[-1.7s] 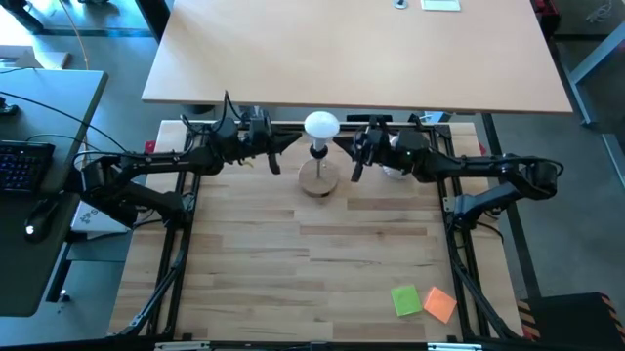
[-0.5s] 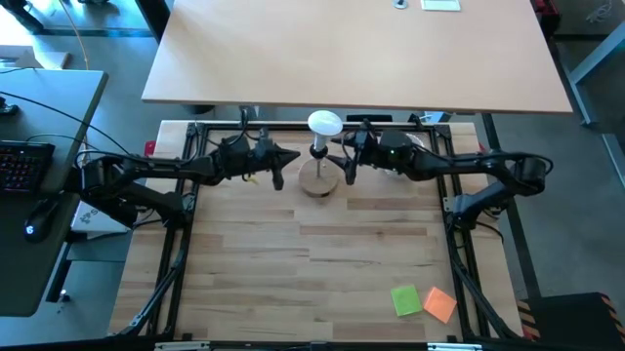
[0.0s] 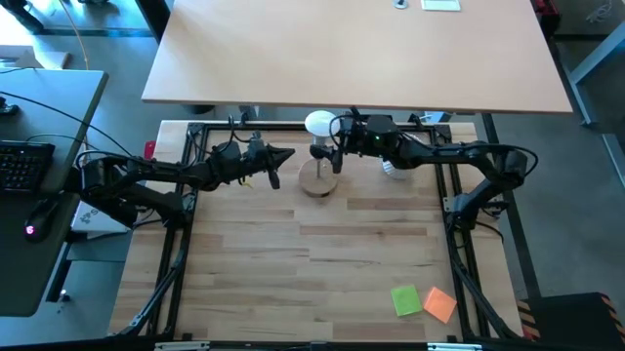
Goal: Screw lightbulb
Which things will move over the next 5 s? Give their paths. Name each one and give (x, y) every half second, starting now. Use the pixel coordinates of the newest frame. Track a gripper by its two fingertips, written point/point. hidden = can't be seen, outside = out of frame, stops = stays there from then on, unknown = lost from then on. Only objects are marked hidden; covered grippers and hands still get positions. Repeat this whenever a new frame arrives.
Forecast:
robot's left gripper: (294, 150)/(294, 150) (298, 157)/(298, 157) (301, 164)/(301, 164) (302, 164)/(302, 164) (302, 163)/(302, 163) (302, 165)/(302, 165) (302, 164)/(302, 164) (302, 164)/(302, 164) (302, 165)/(302, 165) (302, 165)/(302, 165) (293, 146)/(293, 146)
robot's right gripper: (311, 145)/(316, 130) (311, 145)/(313, 136) (310, 145)/(312, 136) (318, 136)/(320, 128) (312, 143)/(314, 135) (311, 144)/(313, 137) (311, 147)/(313, 139) (310, 149)/(313, 140) (312, 151)/(316, 136) (323, 147)/(328, 132) (335, 153)/(340, 141)

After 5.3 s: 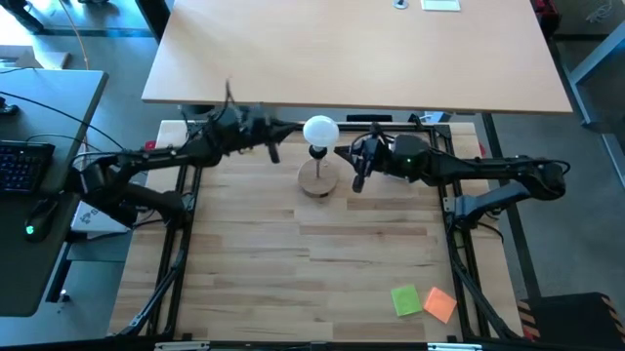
robot's left gripper: (298, 125)/(298, 125) (309, 120)/(309, 120) (302, 118)/(302, 118) (309, 119)/(309, 119) (304, 134)/(304, 134) (303, 134)/(303, 134) (303, 139)/(303, 139) (306, 142)/(306, 142) stops
robot's right gripper: (335, 151)/(336, 149) (341, 132)/(341, 132) (349, 127)/(349, 127) (336, 135)/(336, 135) (339, 122)/(339, 122) (347, 133)/(347, 133) (335, 157)/(337, 152) (316, 152)/(324, 136) (318, 149)/(322, 140) (326, 144)/(329, 136) (320, 147)/(324, 139)

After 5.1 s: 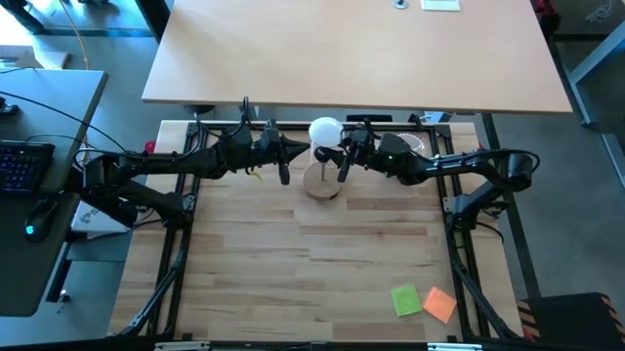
robot's left gripper: (309, 144)/(309, 144) (310, 145)/(310, 145) (310, 146)/(310, 146) (309, 145)/(309, 145) (309, 145)/(309, 145) (310, 147)/(310, 147) (309, 152)/(309, 152) (315, 157)/(315, 157) (326, 166)/(326, 166) (314, 161)/(314, 161) (312, 161)/(312, 161)

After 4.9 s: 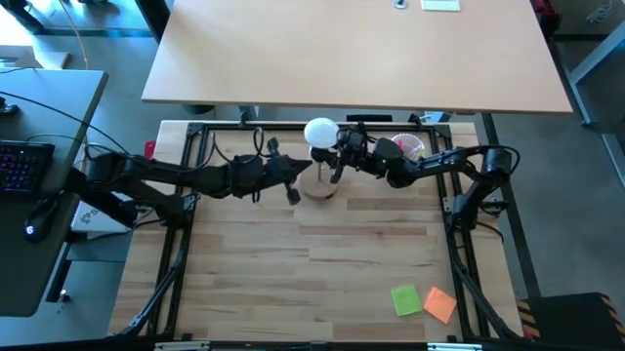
robot's left gripper: (312, 161)/(312, 161) (314, 163)/(314, 163) (321, 137)/(321, 137) (328, 130)/(328, 130) (330, 134)/(330, 134) (328, 133)/(328, 133) (324, 131)/(324, 131) stops

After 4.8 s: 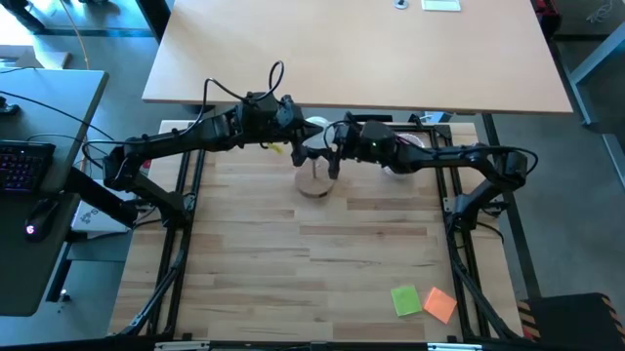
white light bulb: (316, 134) (314, 132) (312, 131) (312, 133) (312, 135) (310, 127) (313, 118) (312, 125) (312, 127) (308, 128) (304, 128)
robot's left gripper: (322, 134)/(322, 134) (320, 131)/(320, 131) (315, 127)/(315, 127) (317, 134)/(317, 134) (318, 132)/(318, 132) (301, 119)/(303, 123) (288, 115)/(291, 121) (293, 123)/(295, 128) (295, 128)/(298, 133) (294, 128)/(297, 133) (289, 126)/(291, 131)

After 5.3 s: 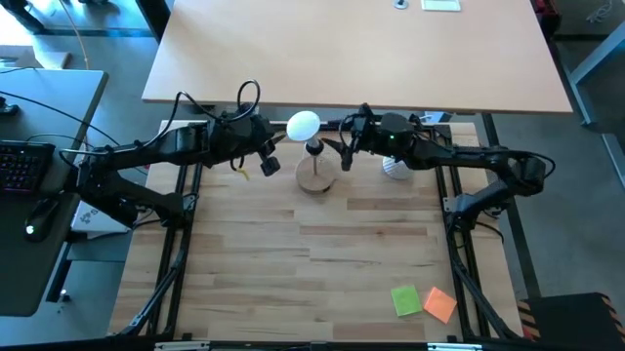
robot's left gripper: (281, 128)/(284, 133) (286, 121)/(289, 125) (289, 121)/(292, 125) (291, 123)/(294, 127) (293, 126)/(295, 131) (286, 113)/(288, 115) (296, 116)/(296, 116) (291, 120)/(291, 120) (290, 124)/(290, 124) (286, 123)/(286, 123) (287, 120)/(287, 120)
robot's right gripper: (322, 139)/(328, 124) (317, 134)/(319, 123) (319, 131)/(322, 121) (323, 131)/(327, 121) (327, 129)/(332, 120) (335, 119)/(341, 111) (331, 119)/(336, 111) (327, 123)/(331, 115) (326, 124)/(330, 116) (326, 125)/(330, 116) (326, 141)/(330, 131)

